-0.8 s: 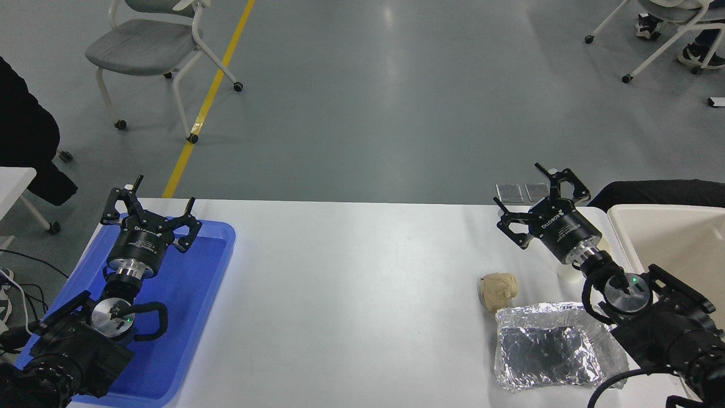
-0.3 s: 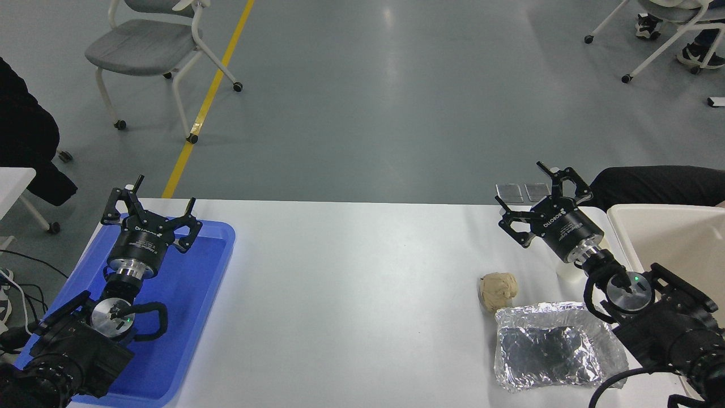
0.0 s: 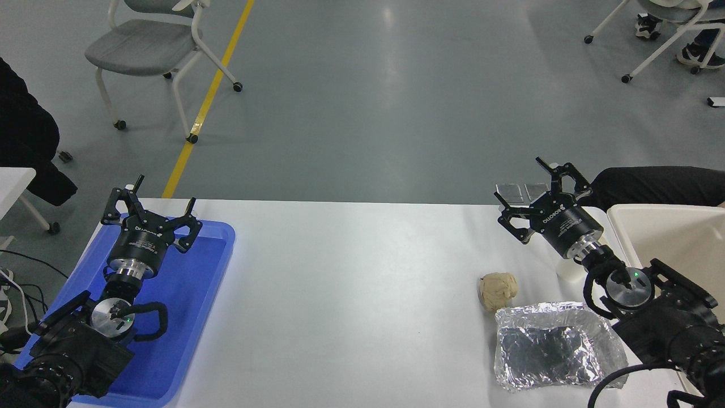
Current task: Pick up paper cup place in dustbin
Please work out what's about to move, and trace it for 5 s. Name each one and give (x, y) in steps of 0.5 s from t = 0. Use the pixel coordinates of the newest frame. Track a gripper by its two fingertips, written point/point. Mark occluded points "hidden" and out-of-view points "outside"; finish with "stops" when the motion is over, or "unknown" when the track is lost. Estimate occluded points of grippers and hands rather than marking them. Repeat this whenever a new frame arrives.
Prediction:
robot's right gripper: (531, 159)/(494, 191) (532, 153)/(497, 188) (551, 134)/(537, 184) (556, 197)/(595, 223) (584, 231)/(643, 226) (559, 245)/(625, 242) (564, 234)/(632, 232) (600, 202)/(659, 197) (609, 237)/(663, 237) (605, 239)/(656, 243) (610, 254)/(624, 255)

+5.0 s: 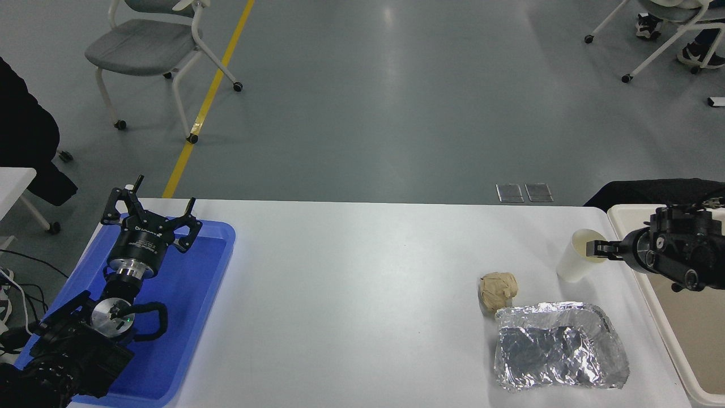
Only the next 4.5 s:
white paper cup: (581, 256) (581, 243) (586, 218) (616, 155) (661, 150) (724, 213) hidden (701, 271) hidden hidden
robot's right gripper: (610, 254)/(625, 255) (605, 254)/(605, 254) (604, 217)/(604, 217) (638, 132)/(638, 132) (692, 126)/(692, 126) outside outside (702, 266)/outside (685, 242)/outside (619, 171)/(674, 171)

